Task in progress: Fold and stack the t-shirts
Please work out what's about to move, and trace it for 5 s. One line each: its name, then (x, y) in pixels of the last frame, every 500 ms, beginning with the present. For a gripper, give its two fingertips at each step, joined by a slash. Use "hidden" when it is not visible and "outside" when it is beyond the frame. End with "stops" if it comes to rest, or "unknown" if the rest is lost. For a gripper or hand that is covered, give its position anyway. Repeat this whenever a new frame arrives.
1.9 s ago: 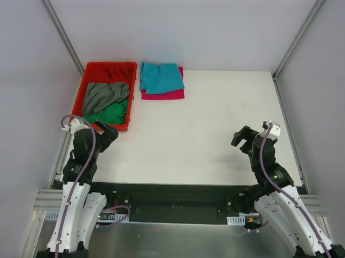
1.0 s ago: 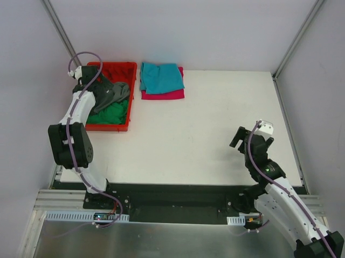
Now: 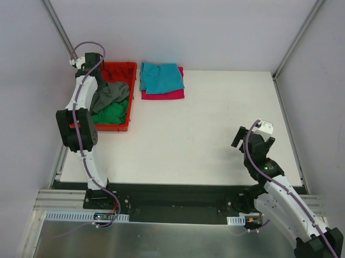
dark grey t-shirt: (105, 95) (107, 82) (171, 126) (197, 151) (197, 158) (199, 157) (194, 154) (186, 154) (185, 151) (183, 142) (182, 133)
robot's left gripper: (97, 89)/(97, 89) (116, 54)/(116, 54) (166, 70)/(167, 71) (147, 108)/(162, 103) (149, 160)/(165, 158) (165, 149)/(167, 149) (155, 147)/(155, 147) (148, 149)/(148, 148) (147, 148)/(148, 148) (147, 119)/(147, 119) (126, 99)/(126, 99)
robot's right gripper: (239, 136)/(258, 143) (242, 136)/(260, 144) (245, 137)/(263, 145) (247, 143)/(265, 152) (233, 150)/(251, 157) (227, 156)/(244, 162) (228, 153)/(246, 159) (230, 155)/(245, 160) (232, 155)/(232, 155) (246, 130)/(246, 130) (262, 122)/(262, 122)

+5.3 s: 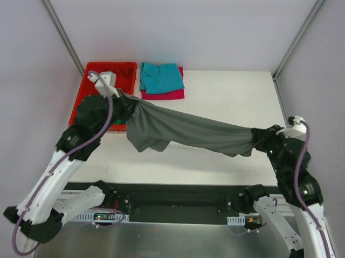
dark grey t-shirt: (181, 128) (186, 142) (186, 142) (186, 142) (183, 143) (176, 146) stops
robot's left gripper: (137, 100)/(138, 100) (132, 126)/(150, 121) (137, 156)/(148, 153) (148, 152)/(148, 152) (128, 141)/(129, 140) (123, 142)/(123, 142) stops
robot's right gripper: (254, 128)/(254, 128) (243, 136)/(261, 144) (241, 147)/(258, 157) (235, 158)/(251, 168) (229, 162)/(243, 170) (217, 164)/(229, 169) (213, 161)/(223, 165) (209, 163)/(218, 166) (209, 166)/(217, 169) (209, 162)/(214, 166) (209, 164)/(212, 165)

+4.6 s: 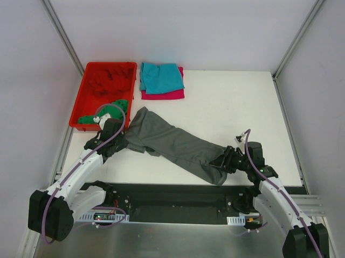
dark grey t-shirt: (176, 146) (176, 146) (176, 146) (177, 142) (174, 124) (174, 123) (184, 143) (191, 164) (191, 171) (192, 166) (194, 154)
robot's left gripper: (124, 143)/(125, 143) (124, 143)/(125, 143) (125, 143)/(125, 143) (124, 133)/(124, 133) (106, 87)/(107, 87) (71, 67)/(72, 67) (103, 43)/(104, 43) (144, 98)/(161, 97) (155, 119)/(173, 119) (150, 136)/(167, 133) (152, 116)/(167, 110)
robot's right gripper: (210, 163)/(213, 165) (209, 164)/(212, 166) (210, 165)/(210, 165) (213, 149)/(213, 149) (241, 110)/(241, 110) (280, 106)/(280, 106) (288, 91)/(288, 91) (244, 123)/(262, 127) (230, 126)/(246, 132) (224, 134)/(239, 140) (227, 118)/(241, 125)

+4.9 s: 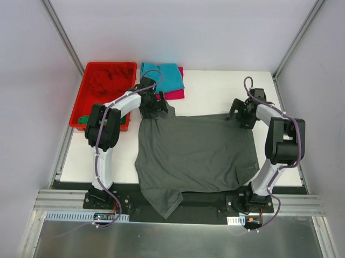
dark grey t-shirt: (194, 155) (193, 152) (192, 148) (192, 146) stops
robot's left gripper: (152, 117)/(167, 112) (153, 108)/(168, 102) (146, 111)/(162, 106) (148, 125)/(166, 123) (148, 133)/(165, 131) (147, 132)/(164, 130) (146, 132)/(163, 130) (146, 132)/(163, 130) (144, 132)/(161, 129) (145, 132)/(162, 129) (144, 137)/(161, 133)
robot's right gripper: (227, 120)/(241, 126) (229, 115)/(243, 121) (239, 125)/(258, 128) (236, 165)/(245, 168) (241, 165)/(244, 166) (247, 169)/(249, 171) (238, 157)/(242, 160) (240, 167)/(243, 169) (258, 165)/(263, 173) (233, 146)/(247, 157) (226, 140)/(241, 148)

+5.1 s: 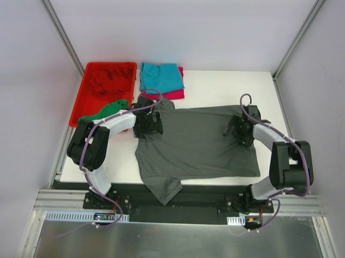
dark grey t-shirt: (195, 145) (194, 141) (192, 138) (192, 137) (192, 137) (192, 137) (191, 139) stops
robot's left gripper: (144, 137)/(161, 133) (141, 126)/(157, 121) (143, 134)/(161, 131) (151, 182)/(167, 184) (157, 188)/(166, 190) (157, 184)/(163, 185) (160, 183)/(160, 183) (150, 188)/(151, 188) (150, 182)/(150, 182) (149, 177)/(150, 177) (149, 176)/(149, 176)
robot's right gripper: (225, 135)/(240, 143) (225, 129)/(240, 136) (240, 131)/(256, 140) (245, 142)/(260, 153) (246, 144)/(261, 156) (247, 144)/(261, 156) (247, 156)/(259, 171) (243, 165)/(252, 178) (240, 169)/(245, 177) (241, 171)/(244, 175) (245, 173)/(245, 173)

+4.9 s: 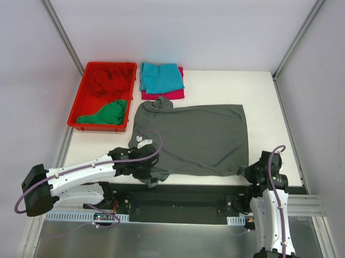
dark grey t-shirt: (189, 141) (189, 140) (189, 139) (189, 135) (189, 132) (189, 129) (189, 129) (189, 129) (189, 132) (190, 137) (189, 140)
robot's left gripper: (149, 176)/(149, 176) (147, 177)/(148, 177) (146, 172)/(146, 172) (149, 145)/(150, 145) (149, 129)/(149, 129) (155, 119)/(156, 120) (157, 112)/(161, 114) (147, 109)/(163, 114) (146, 140)/(162, 139) (141, 155)/(156, 151) (141, 146)/(156, 142)
robot's right gripper: (243, 173)/(243, 173) (252, 169)/(252, 169) (249, 169)/(249, 169) (248, 160)/(248, 160) (250, 145)/(250, 145) (244, 135)/(244, 135) (243, 130)/(243, 130) (246, 124)/(257, 132) (227, 136)/(239, 143) (234, 150)/(246, 159) (235, 148)/(247, 156)

